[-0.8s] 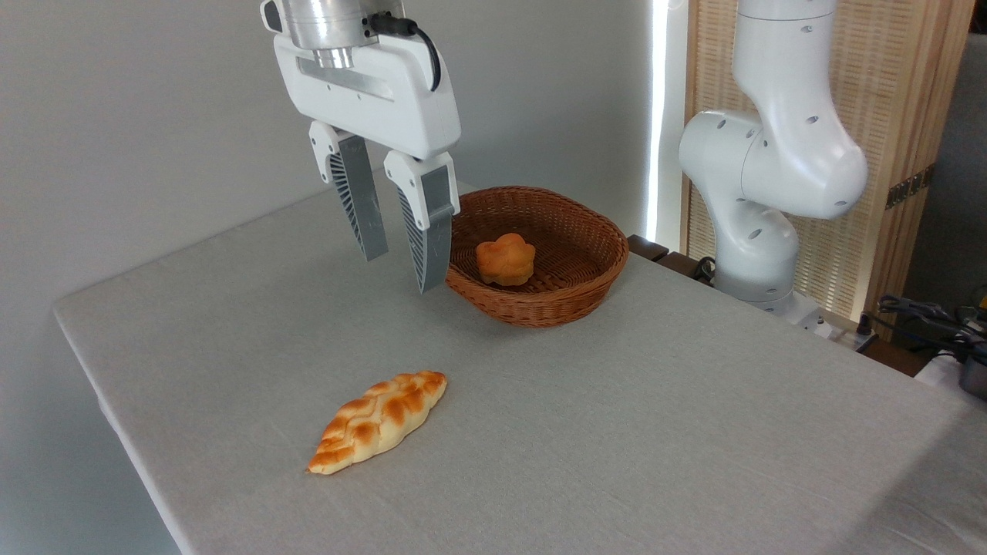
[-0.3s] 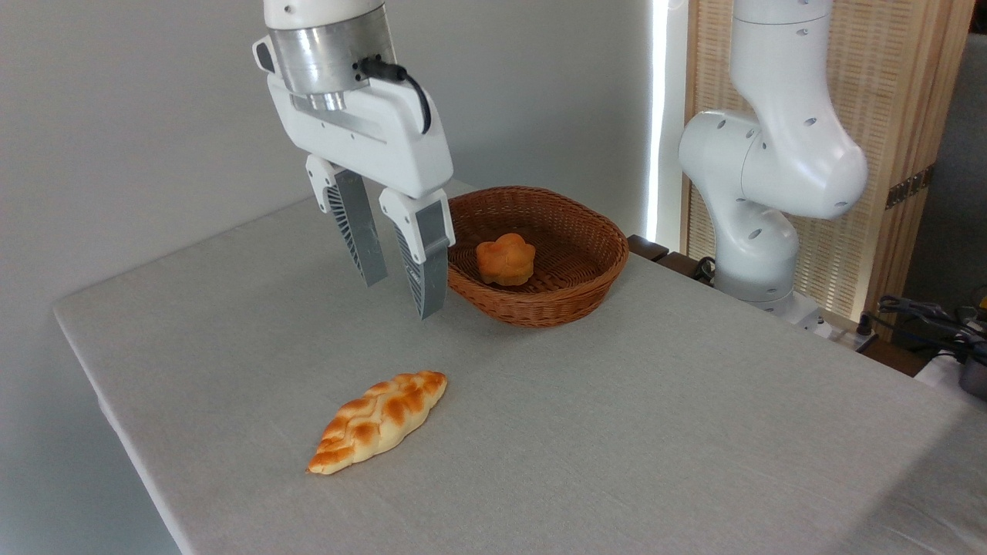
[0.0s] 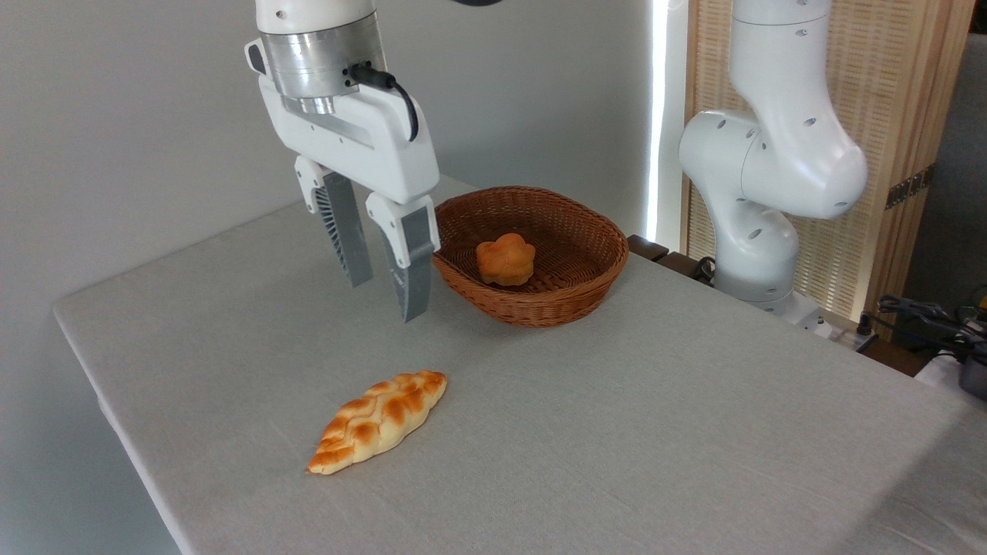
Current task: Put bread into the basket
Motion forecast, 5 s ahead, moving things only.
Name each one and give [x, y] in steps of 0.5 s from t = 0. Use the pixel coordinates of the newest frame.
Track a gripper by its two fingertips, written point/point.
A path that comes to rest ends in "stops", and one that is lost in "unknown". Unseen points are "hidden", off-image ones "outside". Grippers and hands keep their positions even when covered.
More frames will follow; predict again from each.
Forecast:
long braided bread: [378, 421] [378, 421] [378, 421] [378, 421] [377, 421] [380, 405] [405, 327] [449, 264] [524, 222] [518, 224] [512, 227]
white gripper with gray fingers: [362, 282]/[413, 319] [348, 336]/[400, 375] [348, 373]/[398, 412] [357, 393]/[405, 427] [365, 401]/[404, 428] [377, 387]/[404, 406] [402, 309]/[425, 326] [446, 247]/[466, 261] [520, 210]/[535, 220] [514, 212]/[531, 224] [507, 214]/[527, 228]

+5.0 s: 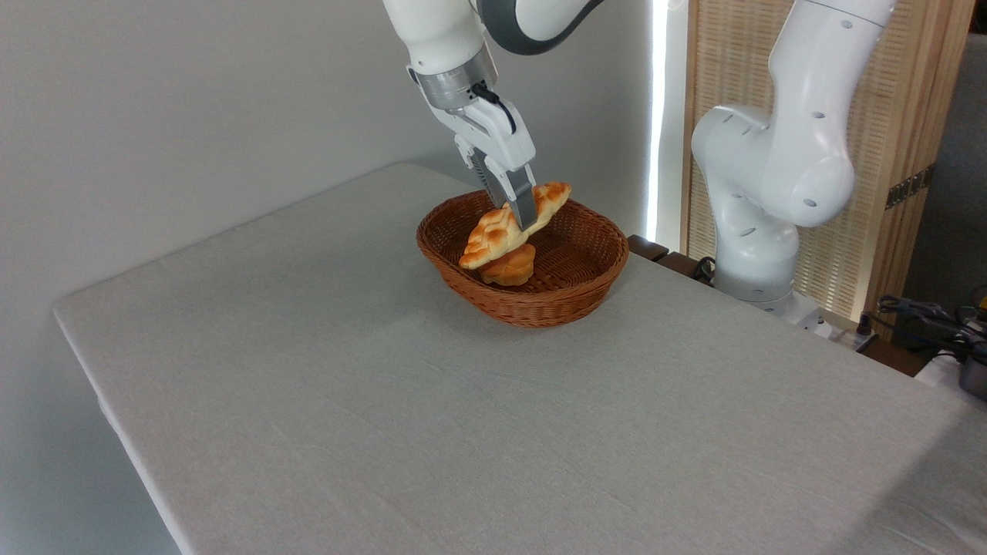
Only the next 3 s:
long braided bread: [512, 227] [535, 262] stops
white gripper with gray fingers: [507, 214]/[527, 228] [501, 207]/[535, 233] [438, 171]/[483, 205] [338, 190]/[389, 227] [348, 224]/[402, 259] [355, 244]/[413, 278] [362, 252]/[419, 285]

